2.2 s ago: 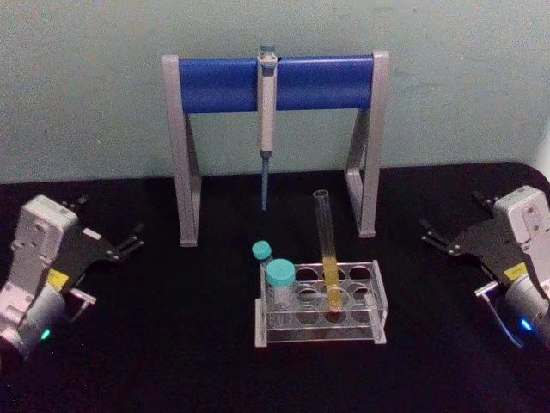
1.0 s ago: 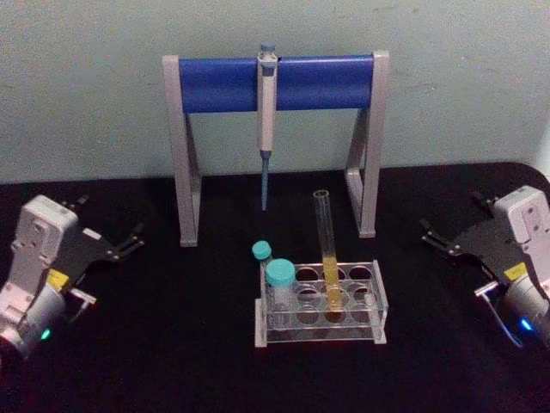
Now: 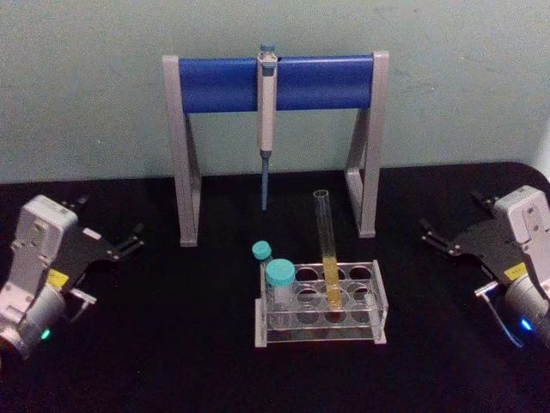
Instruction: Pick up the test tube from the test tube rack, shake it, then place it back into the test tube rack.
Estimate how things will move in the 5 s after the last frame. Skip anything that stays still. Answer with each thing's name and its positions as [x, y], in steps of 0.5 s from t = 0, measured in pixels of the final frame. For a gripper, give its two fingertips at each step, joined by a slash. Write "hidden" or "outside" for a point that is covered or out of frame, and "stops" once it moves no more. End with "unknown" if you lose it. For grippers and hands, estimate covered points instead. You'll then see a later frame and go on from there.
robot's right gripper: [427, 221]/[476, 193] [427, 221]/[476, 193] [418, 222]/[467, 194] [387, 232]/[431, 203] [350, 250]/[388, 215] [321, 259]/[352, 222] [309, 252]/[339, 217] [303, 246]/[334, 212] [304, 245]/[332, 213] [311, 237]/[326, 220] [317, 233]/[324, 224]

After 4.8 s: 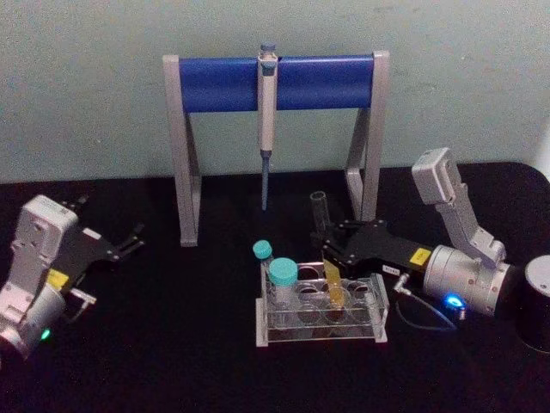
glass test tube with yellow liquid: [328, 253] [328, 253] [333, 242] [340, 218] [342, 195] [334, 180] [345, 181] [359, 206] [343, 216] [327, 196] [340, 178]
robot's right gripper: [316, 233]/[324, 224] [317, 233]/[324, 225] [324, 224]/[332, 216] [337, 203]/[345, 195] [336, 175]/[346, 166] [325, 163]/[334, 154] [343, 160]/[353, 152] [364, 185]/[374, 176] [333, 206]/[342, 196] [317, 174]/[326, 165] [335, 160]/[344, 152]

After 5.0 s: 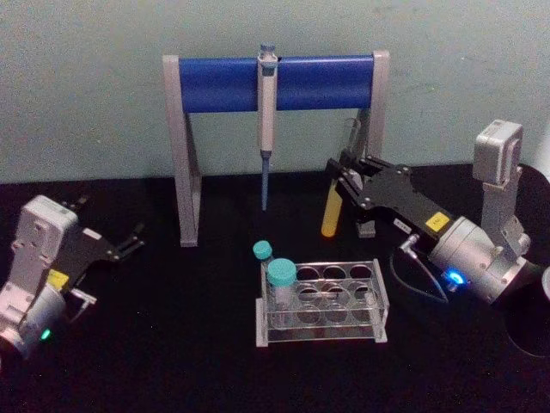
glass test tube with yellow liquid: [340, 178] [353, 183] [369, 194] [348, 228] [324, 209] [339, 186] [343, 186] [355, 186] [371, 199] [367, 211] [354, 202]
robot's right gripper: [335, 160]/[344, 152] [340, 159]/[351, 152] [362, 176]/[372, 168] [341, 209]/[350, 200] [317, 192]/[326, 182] [333, 168]/[343, 160] [336, 168]/[346, 160] [347, 166]/[357, 158] [371, 178]/[381, 171] [352, 208]/[362, 199] [317, 191]/[326, 182]

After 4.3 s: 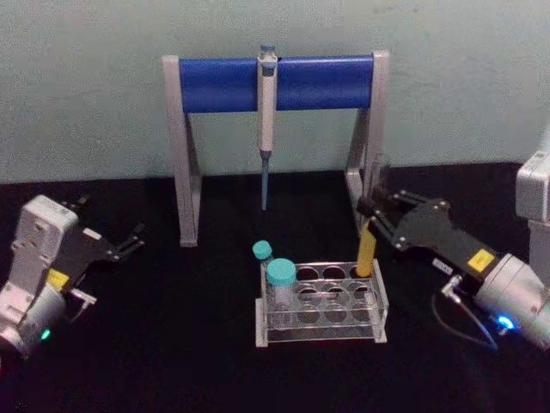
glass test tube with yellow liquid: [373, 215] [359, 206] [345, 196] [334, 188] [334, 187] [335, 189] [337, 192] [338, 194] [344, 210] [346, 223] [343, 235]
robot's right gripper: [366, 197]/[376, 189] [325, 203]/[335, 194] [321, 174]/[330, 166] [328, 171]/[338, 163] [328, 169]/[338, 161] [328, 169]/[337, 161] [328, 170]/[337, 162] [331, 177]/[341, 169] [341, 195]/[350, 187] [337, 202]/[347, 194] [335, 214]/[344, 206]

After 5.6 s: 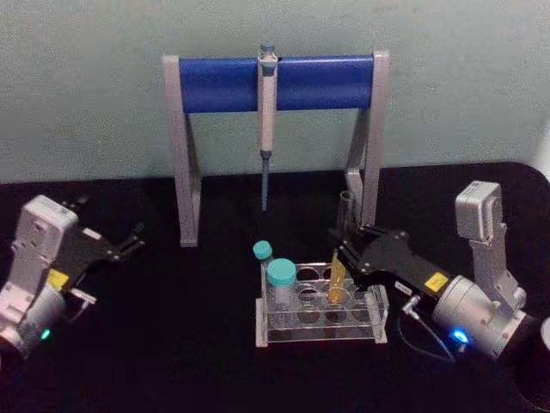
robot's right gripper: [335, 230]/[344, 222] [333, 237]/[342, 229] [333, 237]/[342, 230] [326, 242]/[347, 225] [318, 249]/[356, 220] [323, 253]/[361, 223] [386, 238]/[433, 216] [398, 254]/[447, 236] [392, 268]/[439, 251] stops

